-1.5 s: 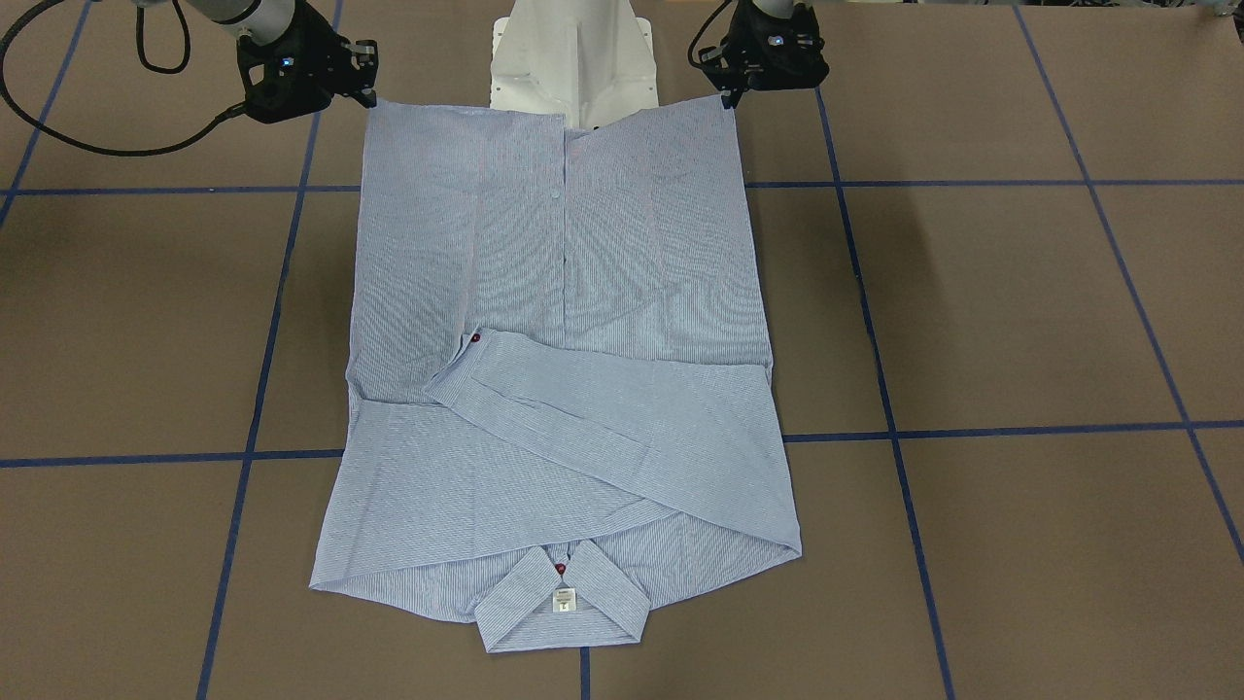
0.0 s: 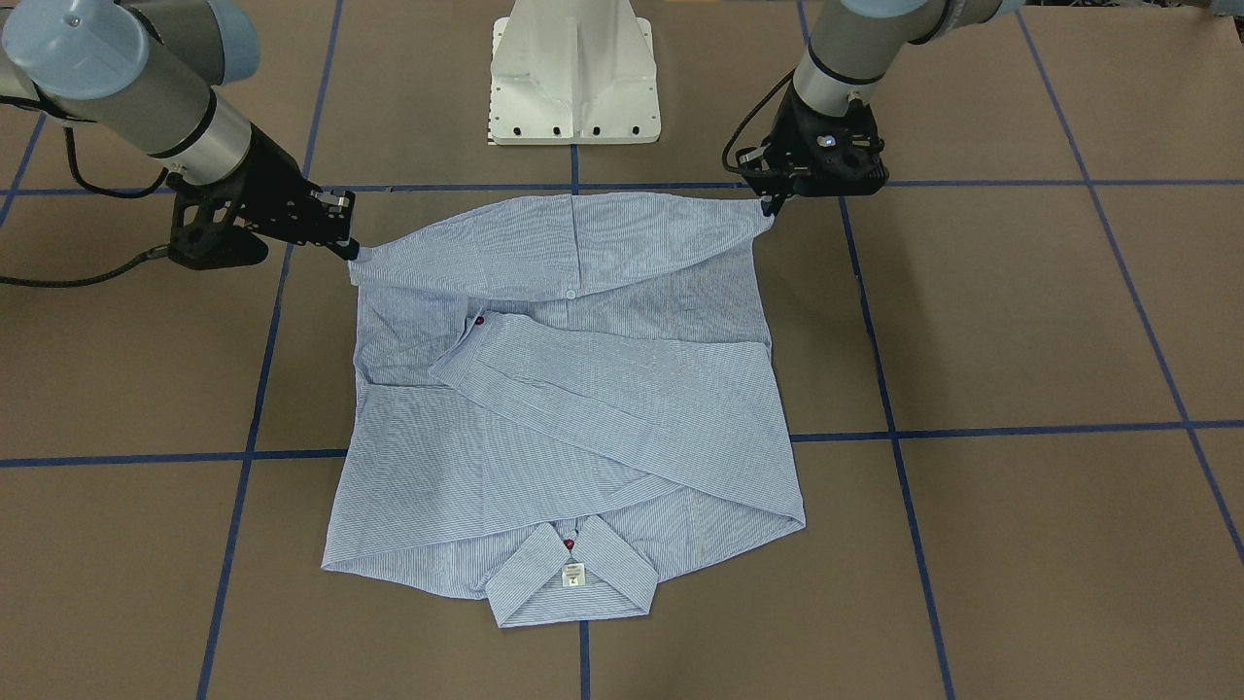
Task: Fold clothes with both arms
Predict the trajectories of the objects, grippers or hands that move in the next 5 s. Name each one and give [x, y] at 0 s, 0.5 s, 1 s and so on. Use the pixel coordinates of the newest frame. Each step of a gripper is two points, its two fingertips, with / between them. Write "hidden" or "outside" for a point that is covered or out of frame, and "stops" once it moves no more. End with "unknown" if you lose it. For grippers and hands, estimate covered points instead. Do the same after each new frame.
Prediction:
light blue striped shirt: [564, 401] [564, 412] [564, 424] [564, 436] [564, 445] [566, 449] stops
robot's left gripper: [768, 211]/[767, 211] [778, 254]/[777, 254] [800, 279]/[799, 279] [798, 316]/[796, 316] [819, 361]/[818, 361] [817, 399]/[815, 399] [826, 433]/[824, 433] [819, 442]/[818, 443] [816, 442]/[815, 442] [817, 441]/[811, 442] [846, 427]/[781, 438]
robot's right gripper: [355, 253]/[354, 253] [342, 312]/[341, 312] [289, 358]/[288, 358] [300, 414]/[299, 414] [308, 456]/[307, 456] [307, 498]/[307, 498] [301, 520]/[300, 520] [291, 510]/[291, 510] [313, 504]/[312, 504] [328, 504]/[320, 503] [338, 489]/[274, 484]

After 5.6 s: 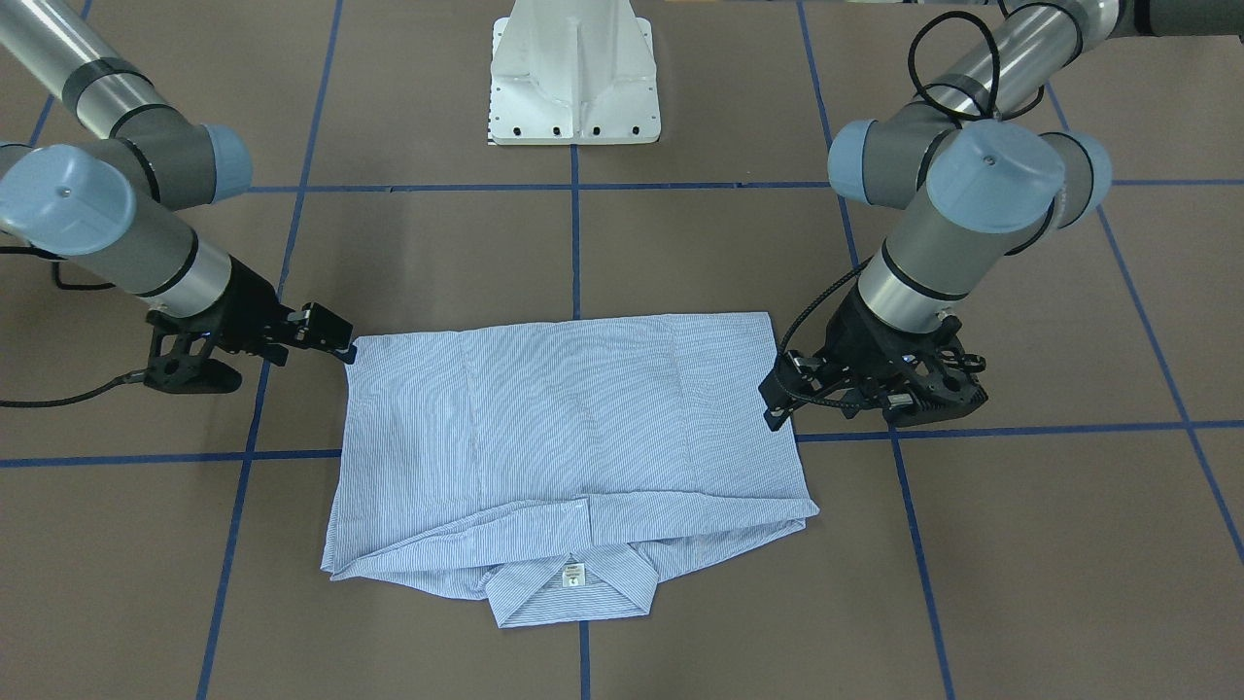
light blue striped shirt: [568, 455] [568, 455] [568, 455] [558, 446] [538, 426] [518, 405] [492, 365] [454, 290] [432, 244] stops
robot's left gripper: [840, 414]/[771, 423] [839, 411]/[770, 422] [840, 411]/[771, 422] [840, 412]/[772, 422] [841, 412]/[773, 423] [842, 412]/[773, 424] [838, 407]/[769, 417] [827, 400]/[759, 410] [822, 395]/[754, 404] [769, 351]/[703, 355] [689, 274]/[631, 280]
robot's right gripper: [351, 358]/[288, 360] [382, 330]/[321, 334] [391, 330]/[335, 335] [389, 338]/[341, 342] [376, 338]/[363, 339] [357, 303]/[356, 303] [338, 202]/[338, 202] [349, 99]/[348, 100] [347, 53]/[346, 54] [367, 93]/[326, 95] [354, 155]/[297, 163]

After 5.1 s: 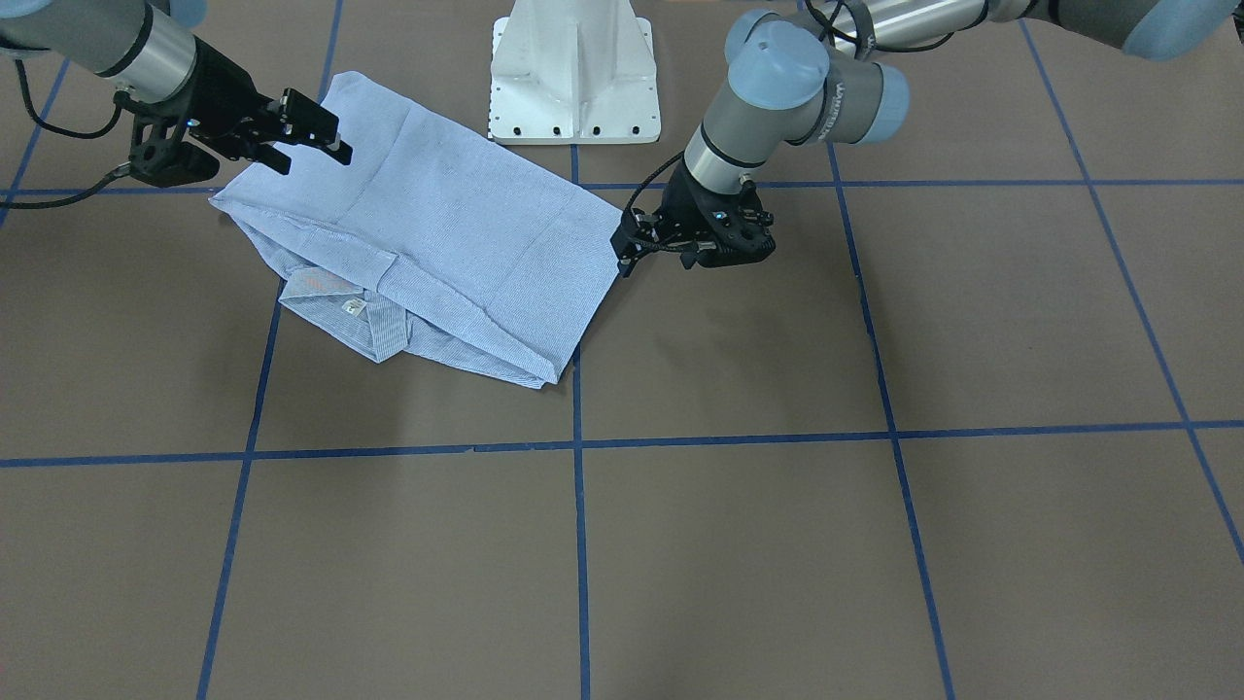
light blue striped shirt: [432, 239] [432, 239] [432, 239] [432, 239] [432, 240] [443, 246] [455, 257] [478, 301] [499, 344] [513, 372] [527, 401]
robot's left gripper: [681, 266]/[623, 272] [657, 237]/[606, 243] [662, 232]/[613, 240] [652, 228]/[613, 233] [638, 226]/[613, 229] [623, 228]/[622, 228] [638, 265]/[637, 265] [646, 347]/[646, 347] [660, 449]/[659, 450] [663, 517]/[662, 517] [654, 547]/[653, 547]
robot's right gripper: [348, 160]/[291, 170] [327, 176]/[269, 191] [332, 184]/[274, 199] [332, 185]/[274, 200] [330, 186]/[272, 201] [329, 189]/[271, 204] [309, 221]/[249, 231] [300, 239]/[241, 248] stops

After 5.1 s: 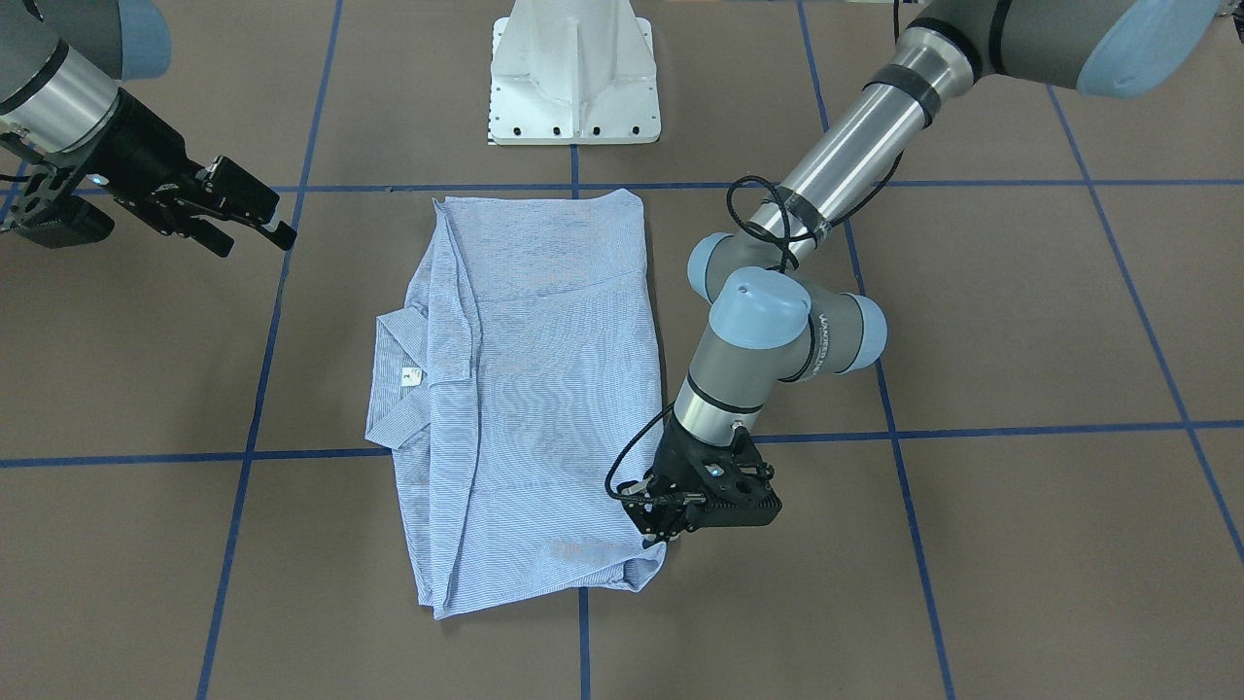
robot's left gripper: [651, 550]/[650, 550] [652, 563]/[637, 563] [701, 538]/[636, 538] [780, 425]/[714, 420] [804, 357]/[738, 350] [803, 339]/[737, 331] [802, 337]/[737, 329] [798, 338]/[733, 331] [792, 336]/[727, 328] [784, 333]/[720, 324] [772, 325]/[708, 317]
robot's right gripper: [292, 245]/[233, 251] [292, 246]/[233, 253] [298, 249]/[238, 256] [359, 249]/[295, 261] [445, 274]/[372, 283] [476, 266]/[410, 279] [476, 258]/[413, 271] [467, 265]/[404, 276] [454, 275]/[390, 287] [422, 288]/[356, 300] [374, 300]/[304, 312]

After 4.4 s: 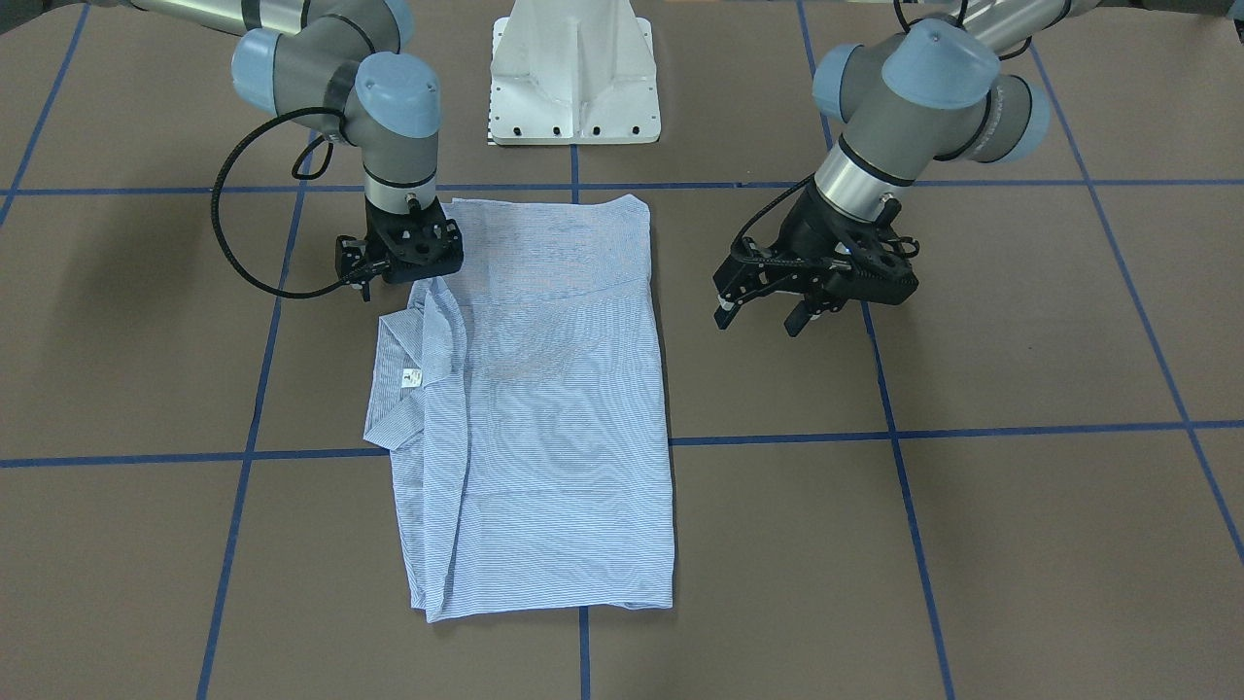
robot's left gripper: [785, 333]/[720, 325] [776, 327]/[712, 319] [766, 324]/[701, 317] [755, 315]/[691, 308] [686, 253]/[628, 248] [665, 226]/[615, 223] [652, 222]/[616, 220] [646, 226]/[620, 224] [635, 222]/[634, 222] stops
robot's right gripper: [433, 285]/[368, 297] [383, 296]/[314, 308] [369, 310]/[296, 322] [409, 303]/[335, 319] [441, 252]/[369, 271] [454, 234]/[383, 254] [454, 235]/[382, 254] [452, 236]/[380, 255] [454, 235]/[383, 251] [485, 211]/[421, 211] [490, 207]/[435, 188]

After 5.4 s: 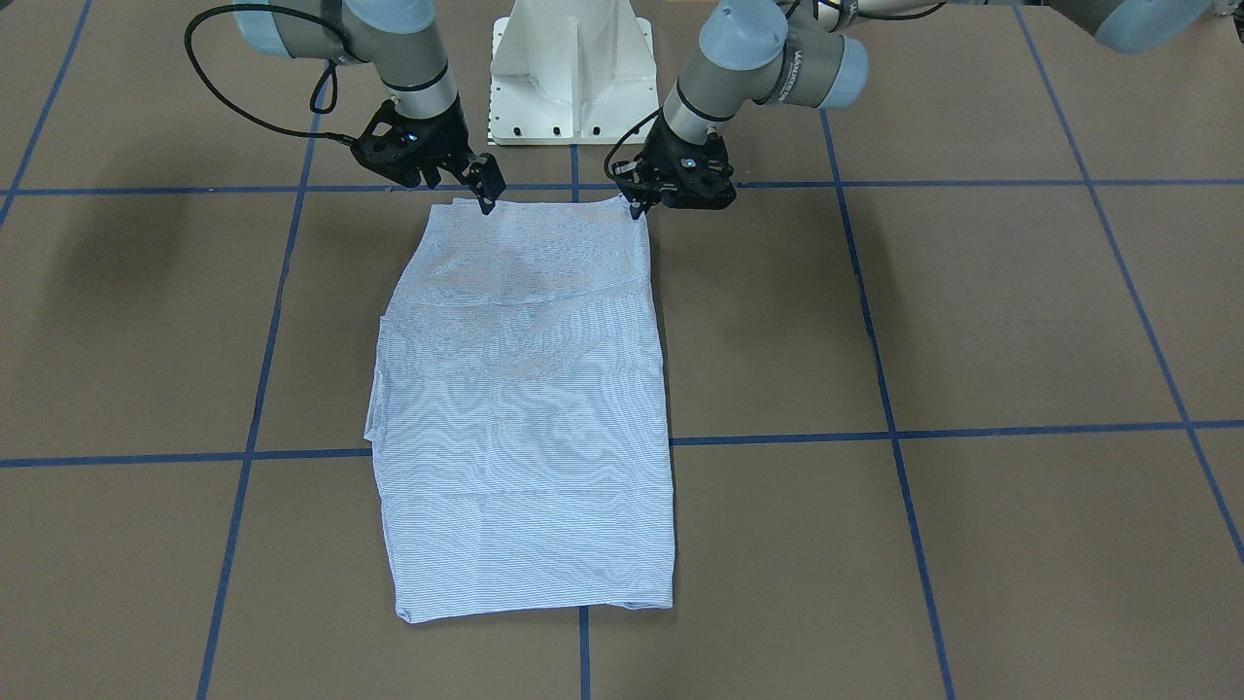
light blue striped shirt: [527, 412] [527, 412] [527, 412] [527, 412] [527, 412] [527, 412] [527, 409] [532, 372] [537, 335] [542, 298] [553, 267]
robot's left gripper: [635, 216]/[634, 216] [635, 216]/[634, 216] [635, 216]/[634, 216] [635, 217]/[635, 217] [635, 217]/[635, 217] [635, 217]/[635, 217] [636, 218]/[635, 218] [631, 200]/[631, 200] [638, 159]/[638, 159] [649, 115]/[648, 115] [656, 38]/[656, 38]
robot's right gripper: [487, 211]/[437, 188] [479, 226]/[431, 200] [480, 227]/[432, 201] [481, 225]/[435, 200] [468, 223]/[447, 212] [466, 224]/[450, 215] [458, 222]/[457, 221] [458, 207]/[458, 207] [456, 167]/[455, 167] [459, 99]/[457, 99] [463, 43]/[462, 43]

